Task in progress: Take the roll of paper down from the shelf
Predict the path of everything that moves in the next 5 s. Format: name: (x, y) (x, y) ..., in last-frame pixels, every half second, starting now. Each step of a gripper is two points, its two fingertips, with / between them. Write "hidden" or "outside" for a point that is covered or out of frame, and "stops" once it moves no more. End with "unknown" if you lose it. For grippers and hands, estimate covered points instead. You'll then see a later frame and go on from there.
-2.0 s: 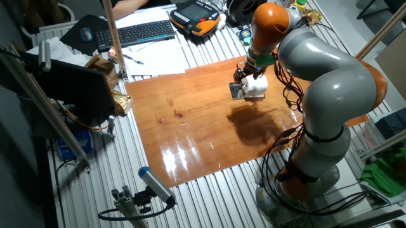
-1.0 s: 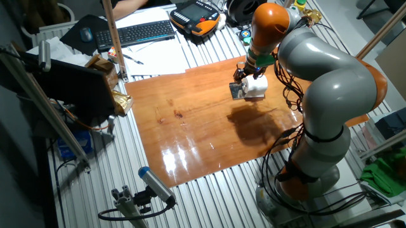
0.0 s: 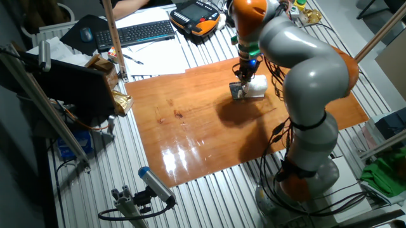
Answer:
robot gripper: (243, 85)/(246, 84) (244, 85)/(246, 84) (243, 84)/(246, 83) (243, 81)/(246, 81) (243, 78)/(246, 78) (244, 78)/(247, 78) (245, 79)/(248, 79) (245, 79)/(250, 79) (245, 77)/(253, 77) (244, 75)/(257, 76) (244, 74)/(260, 76)

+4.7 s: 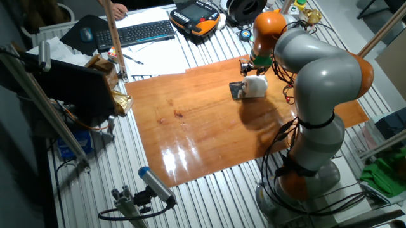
robot gripper: (244, 75)/(259, 75) (245, 74)/(260, 76) (245, 73)/(261, 77) (245, 73)/(261, 78) (246, 72)/(260, 80) (248, 72)/(259, 81) (249, 72)/(258, 82) (250, 73)/(257, 83) (251, 75)/(256, 84) (252, 79)/(255, 85) (252, 82)/(254, 84)

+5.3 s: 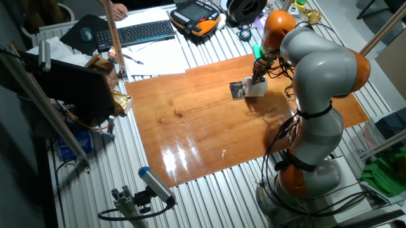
white paper roll: (255, 87) (251, 86) (248, 85) (244, 84) (237, 85) (229, 90) (225, 98) (223, 105) stops
robot gripper: (252, 82)/(254, 84) (249, 80)/(250, 82) (246, 79)/(247, 81) (242, 78)/(244, 80) (234, 79)/(236, 81) (228, 84)/(229, 86) (224, 88)/(226, 91) (224, 85)/(227, 92) (226, 82)/(231, 93) (229, 82)/(235, 92) (232, 80)/(239, 90)

